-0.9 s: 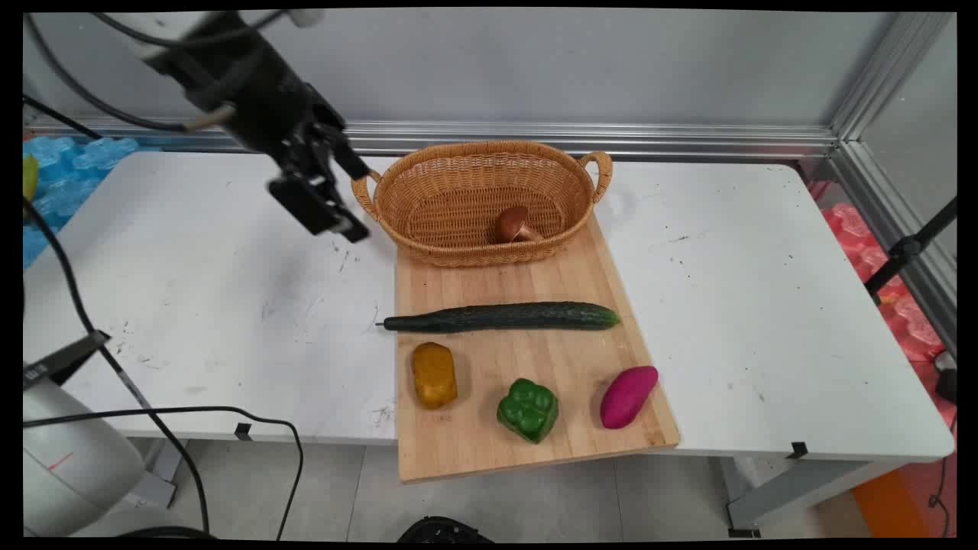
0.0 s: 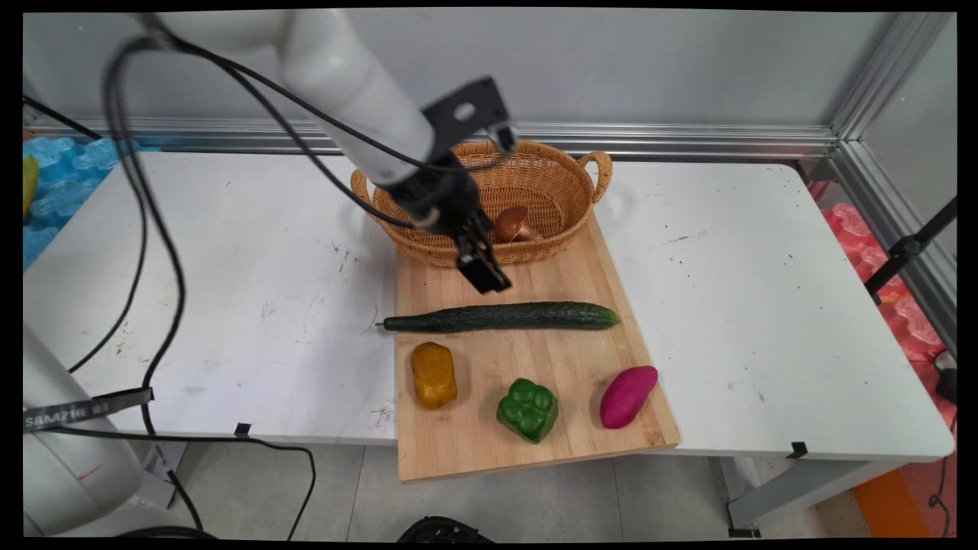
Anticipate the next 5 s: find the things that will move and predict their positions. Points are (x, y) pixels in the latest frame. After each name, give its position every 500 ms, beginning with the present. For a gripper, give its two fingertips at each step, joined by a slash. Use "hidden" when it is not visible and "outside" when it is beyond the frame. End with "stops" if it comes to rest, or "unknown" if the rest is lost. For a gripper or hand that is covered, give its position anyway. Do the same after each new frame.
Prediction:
dark green cucumber: (504, 316) (504, 316) (504, 317) (504, 317) (504, 318) (507, 300) (510, 237) (515, 154) (516, 121) (511, 126) (502, 154)
black robot gripper: (495, 290)/(495, 249) (520, 317)/(516, 280) (524, 327)/(518, 295) (516, 329)/(512, 302) (508, 331)/(506, 308) (510, 313)/(507, 292) (515, 252)/(510, 231) (525, 163)/(516, 145) (528, 130)/(518, 112) (523, 134)/(513, 117) (513, 160)/(503, 145)

